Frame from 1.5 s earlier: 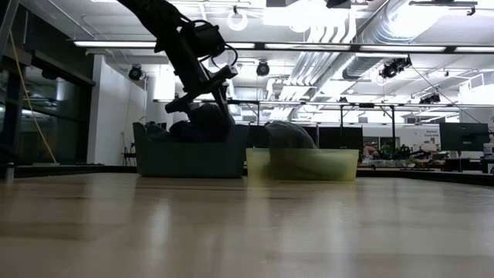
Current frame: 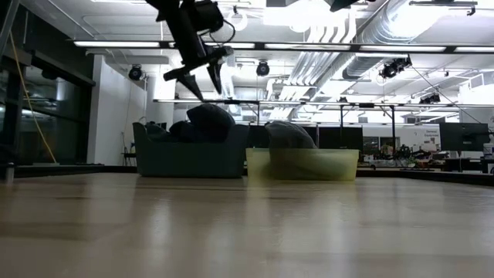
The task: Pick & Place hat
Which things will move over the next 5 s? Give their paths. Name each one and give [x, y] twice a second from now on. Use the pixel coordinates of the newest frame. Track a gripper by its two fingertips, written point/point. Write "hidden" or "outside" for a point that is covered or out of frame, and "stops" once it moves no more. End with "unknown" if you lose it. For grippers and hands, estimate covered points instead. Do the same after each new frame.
robot's left gripper: [203, 102]/[220, 95] [231, 80]/[237, 76] [242, 76]/[242, 76] [257, 57]/[257, 57] [207, 43]/[207, 43] [169, 46]/[169, 46] [164, 59]/[164, 59] [157, 57]/[157, 57] [143, 55]/[143, 55] [136, 57]/[136, 57] [136, 64]/[136, 64]
robot's right gripper: outside/[331, 12] [335, 20]/[337, 31] [348, 11]/[350, 28] [370, 13]/[367, 35] [390, 17]/[384, 41] [395, 24]/[387, 48] [389, 28]/[382, 52] [389, 27]/[382, 51] [385, 32]/[380, 56] [387, 39]/[380, 61] [387, 45]/[379, 66]

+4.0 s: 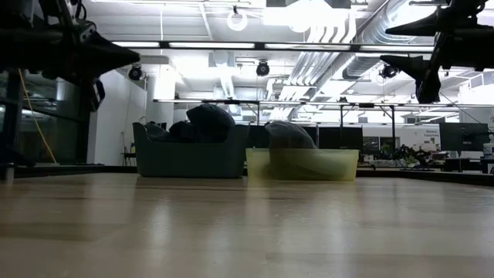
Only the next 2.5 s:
robot's left gripper: [143, 55]/[143, 55] [136, 57]/[136, 57] [136, 64]/[136, 64] [135, 72]/[135, 72] stops
robot's right gripper: [385, 32]/[380, 56] [387, 39]/[380, 61] [387, 45]/[379, 66] stops

